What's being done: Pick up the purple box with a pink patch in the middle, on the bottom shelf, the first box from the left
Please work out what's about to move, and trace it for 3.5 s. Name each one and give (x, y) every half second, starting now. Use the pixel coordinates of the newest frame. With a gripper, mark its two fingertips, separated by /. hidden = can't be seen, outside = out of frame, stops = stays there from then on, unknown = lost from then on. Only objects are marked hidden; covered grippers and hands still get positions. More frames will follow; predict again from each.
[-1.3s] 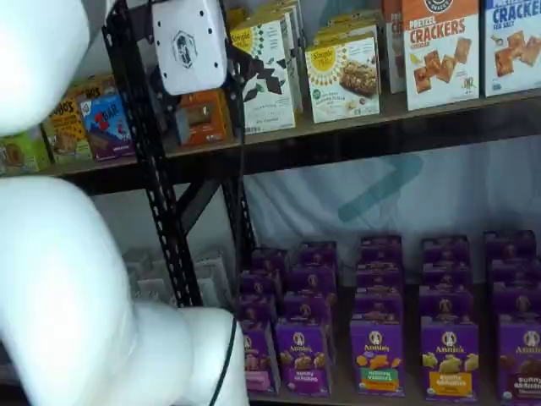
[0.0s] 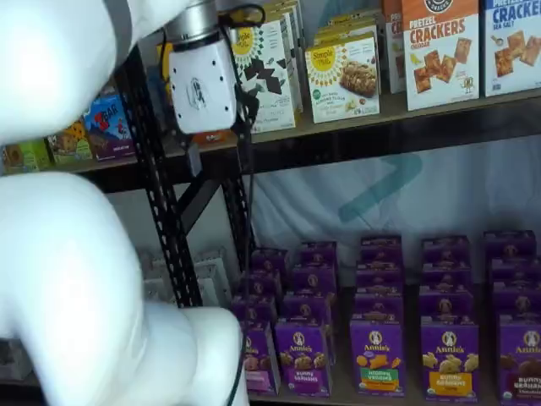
gripper: (198, 170)/(244, 166) (204, 205)/(248, 206) (207, 249)/(247, 252) (215, 292)/(253, 294) (228, 315)/(264, 316) (240, 333)/(275, 334) stops

